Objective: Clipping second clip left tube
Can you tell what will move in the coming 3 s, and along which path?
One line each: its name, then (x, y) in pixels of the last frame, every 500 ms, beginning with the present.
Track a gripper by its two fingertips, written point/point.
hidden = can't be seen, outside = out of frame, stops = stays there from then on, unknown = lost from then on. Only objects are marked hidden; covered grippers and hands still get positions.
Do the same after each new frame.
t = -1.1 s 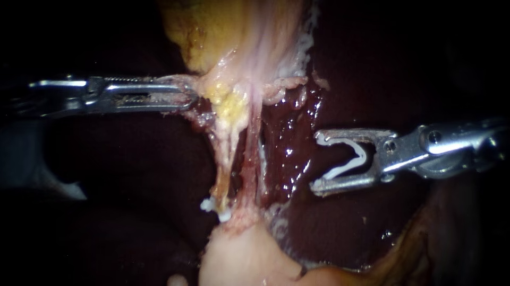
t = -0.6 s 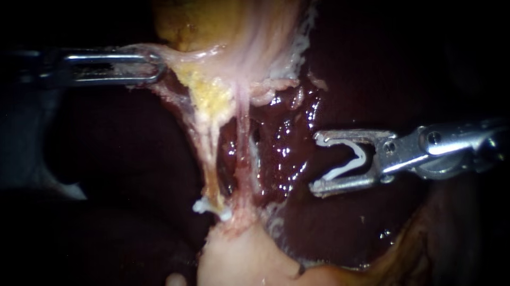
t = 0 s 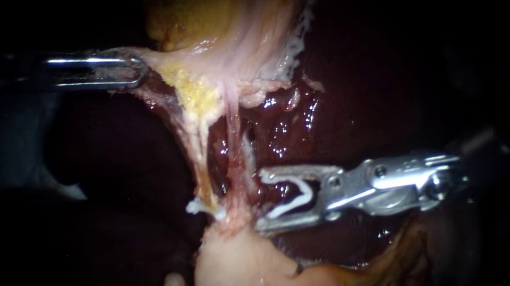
white surgical clip: (288, 196) (242, 199) (223, 193) (196, 210) (188, 223) (185, 223) (181, 223)
left duct tube: (200, 163) (200, 163) (199, 163) (196, 166) (193, 172) (191, 174) (190, 176)
right gripper: (260, 175)/(256, 226) (218, 179)/(214, 224) (200, 176)/(195, 221) (172, 194)/(166, 238) (164, 209)/(158, 247) (161, 216)/(156, 242) (157, 222)/(154, 237)

